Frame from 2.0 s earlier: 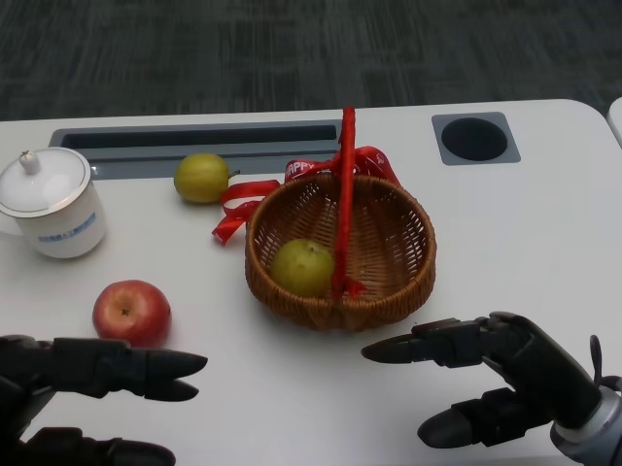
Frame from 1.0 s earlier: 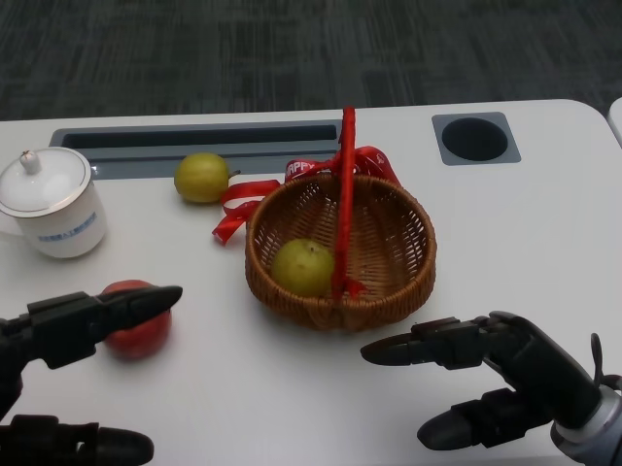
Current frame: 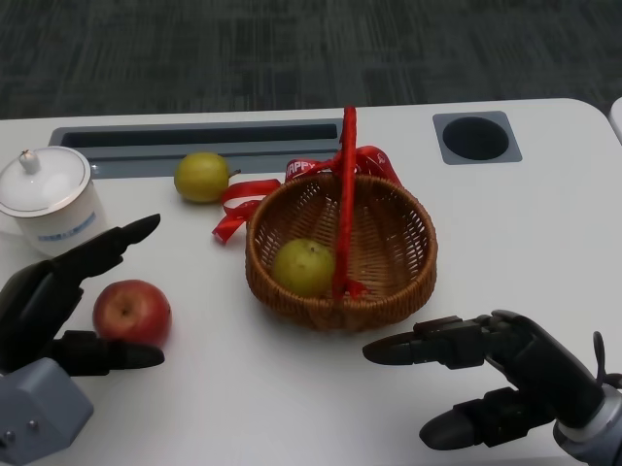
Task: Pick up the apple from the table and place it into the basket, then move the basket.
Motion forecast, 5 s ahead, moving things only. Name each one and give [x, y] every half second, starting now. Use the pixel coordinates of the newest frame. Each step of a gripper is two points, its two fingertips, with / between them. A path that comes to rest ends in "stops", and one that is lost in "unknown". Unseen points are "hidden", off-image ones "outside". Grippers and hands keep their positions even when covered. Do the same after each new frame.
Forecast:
red apple: [132, 317] [132, 317] [133, 315] [139, 304] [142, 275] [158, 255] [209, 224] [265, 189] [285, 200] [295, 227] [312, 247]
left gripper: [163, 357]/[159, 217] [166, 361]/[158, 234] [170, 359]/[157, 247] [177, 341]/[160, 244] [178, 312]/[162, 221] [191, 294]/[176, 203] [237, 268]/[226, 170] [288, 234]/[284, 134] [307, 241]/[305, 136] [316, 267]/[316, 146] [313, 285]/[315, 150]

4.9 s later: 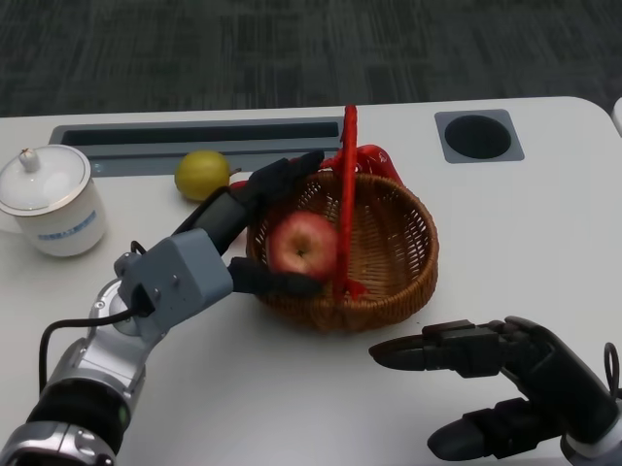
red apple: [303, 248] [346, 243] [378, 251] [376, 248] [379, 249] [378, 232] [379, 224] [378, 224] [376, 228] [382, 242] [392, 257]
wicker basket with red handle: [340, 245] [346, 240] [347, 241] [348, 241] [346, 237] [347, 221] [348, 214] [348, 214] [346, 216] [352, 230] [361, 247]
green pear: hidden hidden [313, 269] [322, 276] [320, 271] [323, 254] [324, 247] [324, 247] [320, 247] [323, 255] [328, 265]
left gripper: [323, 287]/[324, 154] [274, 277]/[282, 132] [238, 298]/[253, 148] [206, 344]/[225, 201] [186, 359]/[205, 222] [183, 362]/[206, 227] [183, 365]/[210, 233] [183, 367]/[211, 236] [184, 377]/[213, 245] [187, 387]/[216, 253] [191, 395]/[219, 260]
right gripper: [428, 445]/[369, 352] [432, 440]/[374, 348] [441, 409]/[388, 322] [430, 343]/[374, 259] [406, 325]/[346, 231] [414, 324]/[358, 219] [431, 328]/[380, 207] [443, 298]/[407, 178] [406, 289]/[364, 187] [397, 335]/[344, 248] [397, 391]/[335, 319]

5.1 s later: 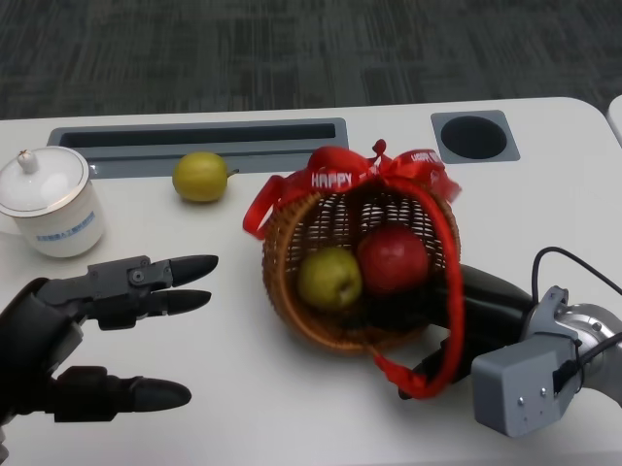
red apple: [393, 260] [378, 238] [354, 214] [358, 224] [367, 225] [364, 223] [403, 185] [472, 167] [515, 166] [511, 169] [512, 170]
wicker basket with red handle: [362, 260] [349, 230] [332, 212] [334, 212] [346, 212] [340, 210] [381, 179] [448, 158] [495, 153] stops
green pear: [329, 279] [321, 264] [294, 230] [296, 222] [306, 220] [310, 234] [344, 190] [412, 165] [458, 153] stops
left gripper: [191, 395]/[218, 260] [193, 386]/[214, 250] [198, 381]/[213, 244] [199, 378]/[211, 243] [195, 377]/[207, 244] [191, 373]/[202, 242] [187, 380]/[198, 247] [178, 412]/[190, 271] [166, 445]/[178, 304] [167, 439]/[181, 297] [174, 436]/[190, 297]
right gripper: [399, 393]/[342, 318] [367, 327]/[331, 281] [350, 259]/[320, 218] [357, 266]/[324, 224] [366, 293]/[338, 252] [365, 283]/[333, 244] [402, 238]/[370, 197] [460, 225]/[436, 182] [507, 215]/[483, 153] [503, 219]/[466, 143] [514, 218]/[499, 126]

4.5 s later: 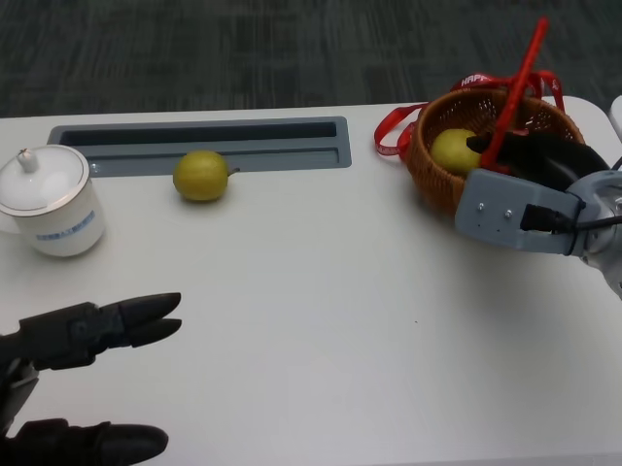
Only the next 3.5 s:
left gripper: [167, 439]/[181, 297] [174, 436]/[190, 297] [181, 434]/[199, 297] [185, 428]/[205, 295] [185, 419]/[206, 289] [182, 410]/[204, 281] stops
right gripper: [503, 219]/[466, 143] [514, 218]/[499, 126] [524, 216]/[532, 108] [541, 224]/[558, 100] [565, 249]/[574, 104] [519, 315]/[511, 166] [440, 377]/[406, 245] [398, 406]/[347, 279]

